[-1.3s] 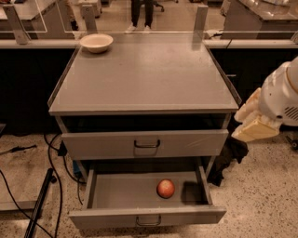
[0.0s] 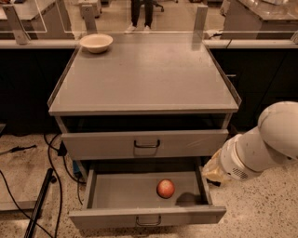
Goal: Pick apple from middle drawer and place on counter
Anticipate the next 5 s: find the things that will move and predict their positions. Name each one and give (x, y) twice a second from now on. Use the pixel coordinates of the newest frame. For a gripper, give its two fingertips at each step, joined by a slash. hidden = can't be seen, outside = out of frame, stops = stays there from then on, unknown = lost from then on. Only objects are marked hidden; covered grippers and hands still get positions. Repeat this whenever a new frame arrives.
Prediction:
robot gripper with yellow fingers: (204, 174)/(204, 170) (202, 181)/(203, 176) (200, 187)/(201, 182) (192, 190)/(193, 186) (183, 186)/(184, 183) (179, 189)/(180, 185) (179, 189)/(180, 186) (176, 192)/(177, 188) (174, 194)/(175, 190) (170, 203)/(182, 179) (168, 207)/(183, 175)

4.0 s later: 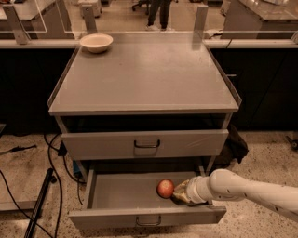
red apple: (166, 189) (166, 190) (166, 192) (166, 192) (166, 192) (166, 192) (166, 192) (170, 187) (171, 186) (172, 186) (173, 183)
robot gripper with yellow fingers: (174, 194)/(175, 190) (170, 203)/(182, 179) (168, 207)/(183, 175) (165, 208)/(180, 176) (161, 208)/(176, 178) (161, 203)/(171, 182) (162, 201)/(170, 183) (167, 197)/(174, 178) (169, 196)/(175, 176) (171, 195)/(175, 175) (172, 193)/(176, 172)

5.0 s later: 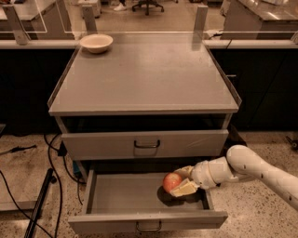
red apple: (173, 183) (178, 160) (183, 138) (183, 132) (182, 127) (180, 116) (176, 100) (171, 89) (167, 86) (163, 83) (162, 85)
robot gripper with yellow fingers: (172, 193)/(176, 172) (177, 171)/(180, 149) (182, 149)/(185, 125) (182, 144)/(185, 120) (180, 139)/(183, 115) (179, 128)/(182, 103) (174, 112)/(177, 88) (169, 100)/(172, 78) (164, 97)/(168, 75) (161, 94)/(165, 73) (160, 95)/(165, 75)

